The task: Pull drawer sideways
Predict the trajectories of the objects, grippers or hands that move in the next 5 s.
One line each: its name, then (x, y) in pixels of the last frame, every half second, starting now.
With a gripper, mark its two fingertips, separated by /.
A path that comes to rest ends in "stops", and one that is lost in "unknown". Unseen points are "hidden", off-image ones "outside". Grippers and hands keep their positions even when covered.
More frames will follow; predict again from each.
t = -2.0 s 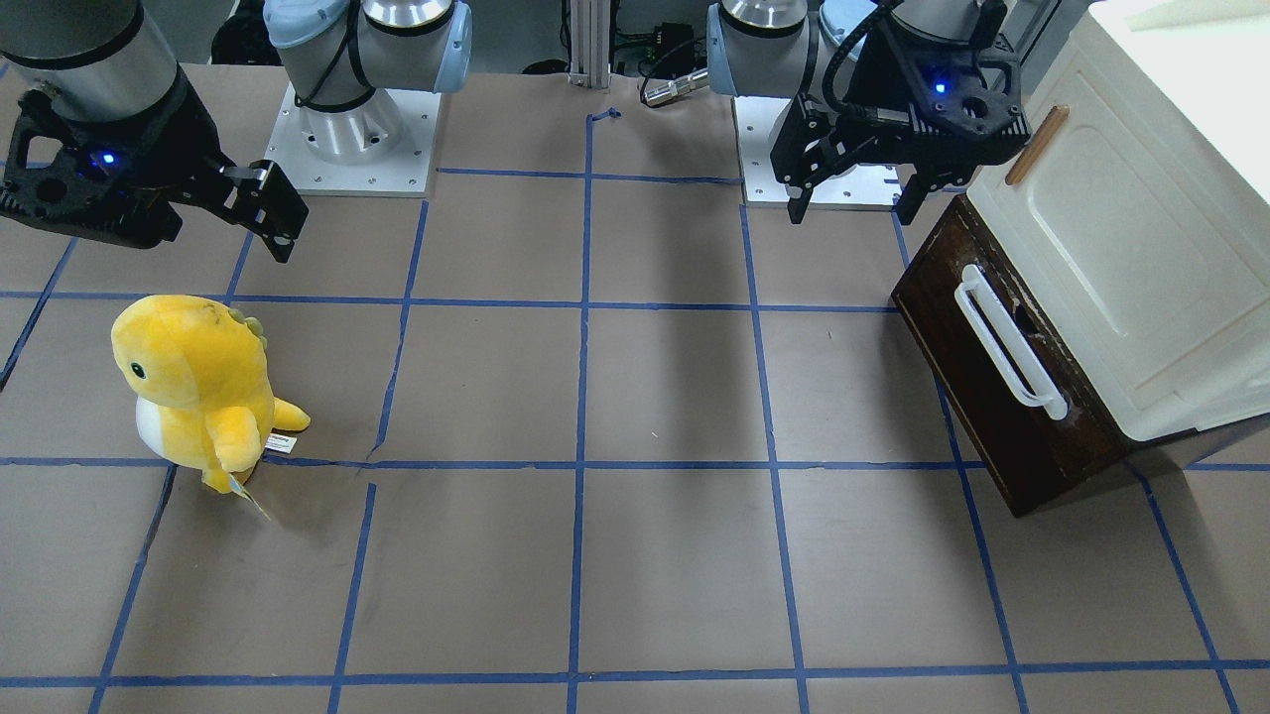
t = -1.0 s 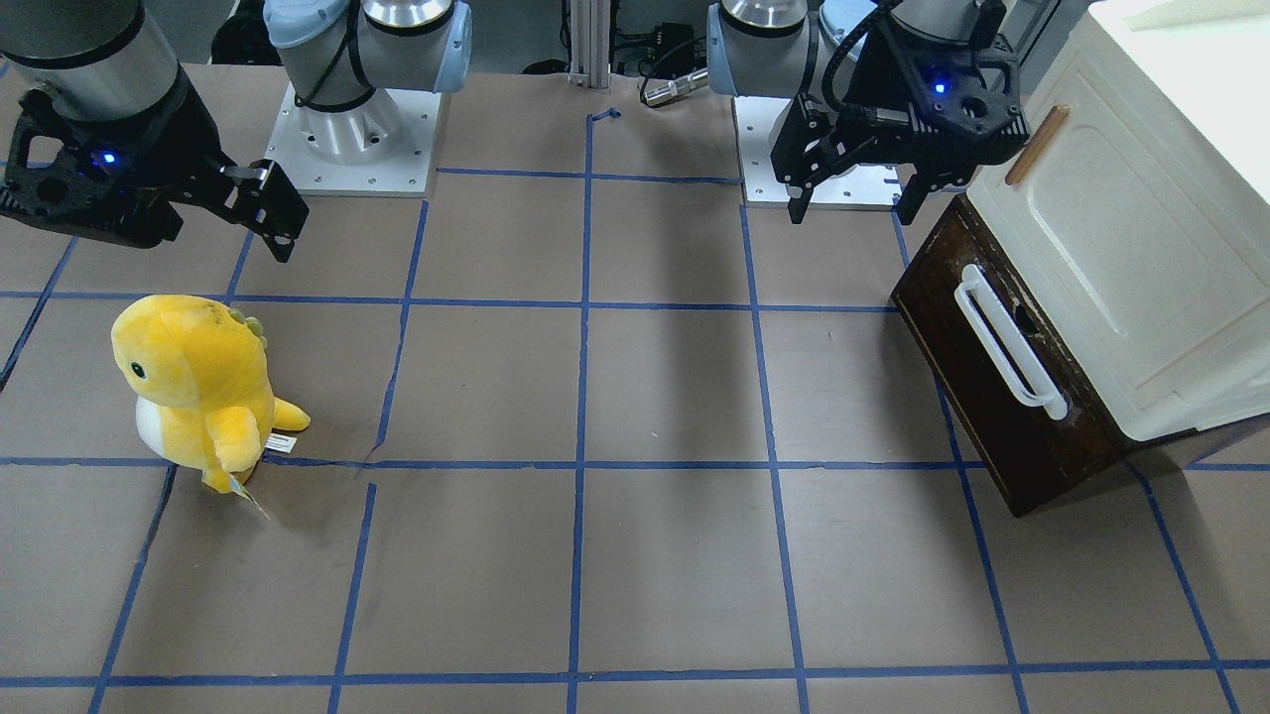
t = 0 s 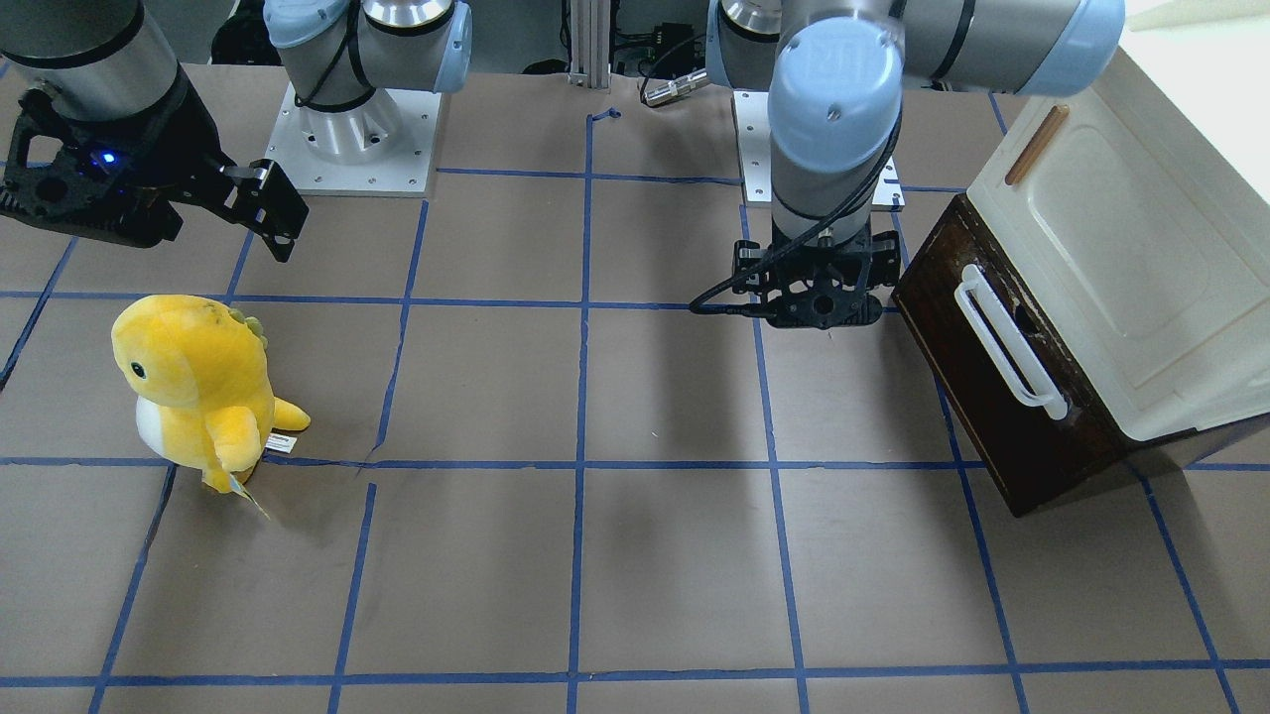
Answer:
dark brown drawer with white handle: (1087, 341) (1087, 341) (1087, 341) (1087, 341) (1087, 341) (1087, 341) (1086, 341) (1073, 344) (1061, 346) (1048, 348) (1037, 350)
robot's left gripper: (856, 295)/(770, 300) (922, 336)/(845, 343) (975, 363)/(908, 372) (1030, 362)/(964, 367) (1040, 354)/(983, 359) (1037, 350)/(989, 360) (1026, 352)/(1005, 357) (1011, 356)/(994, 360) (995, 361)/(978, 365) (984, 362)/(968, 365) (973, 364)/(957, 367)

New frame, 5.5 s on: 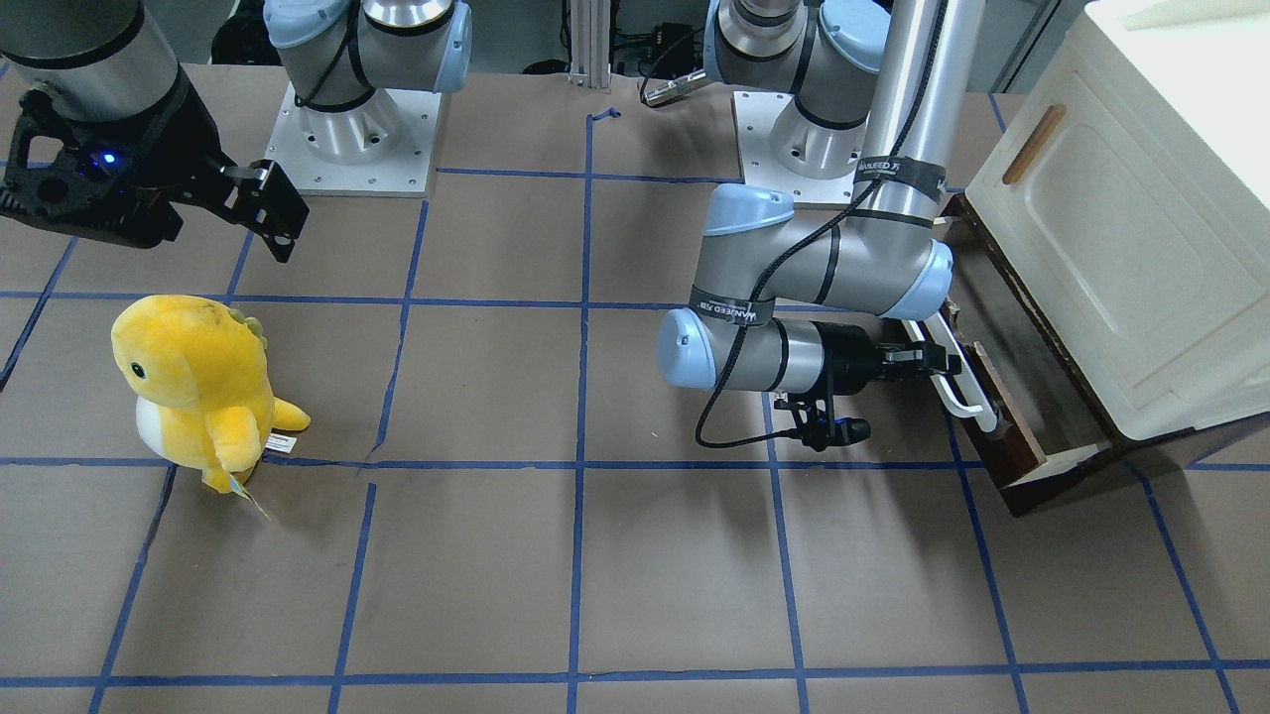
robot's left gripper: (961, 365)/(945, 367) (948, 366)/(933, 368) (956, 372)/(940, 374) (964, 372)/(948, 374) (945, 372)/(930, 373) (939, 372)/(924, 373) (935, 370)/(896, 370) (867, 358)/(804, 363) (856, 310)/(778, 319) (862, 229)/(770, 234) (882, 218)/(788, 216)

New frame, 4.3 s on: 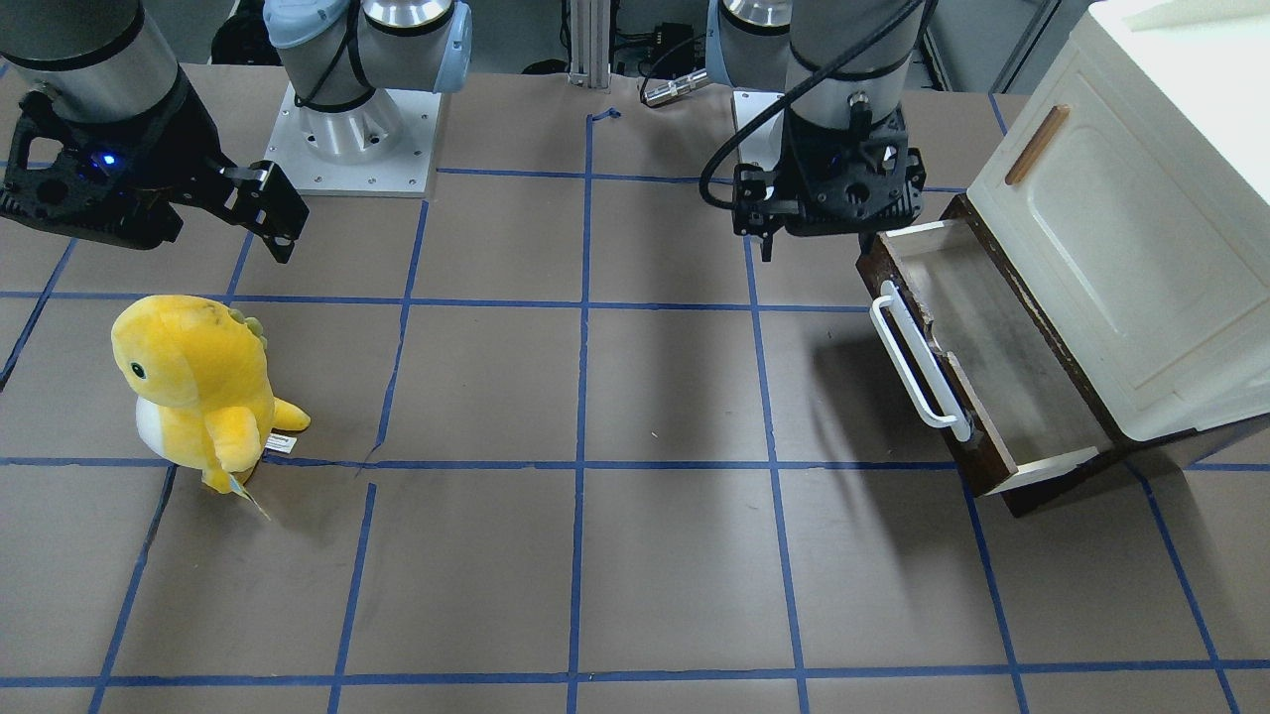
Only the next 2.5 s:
robot's left gripper: (858, 252)/(771, 259) (870, 218)/(775, 216) (899, 210)/(805, 209) (899, 207)/(805, 206) stops

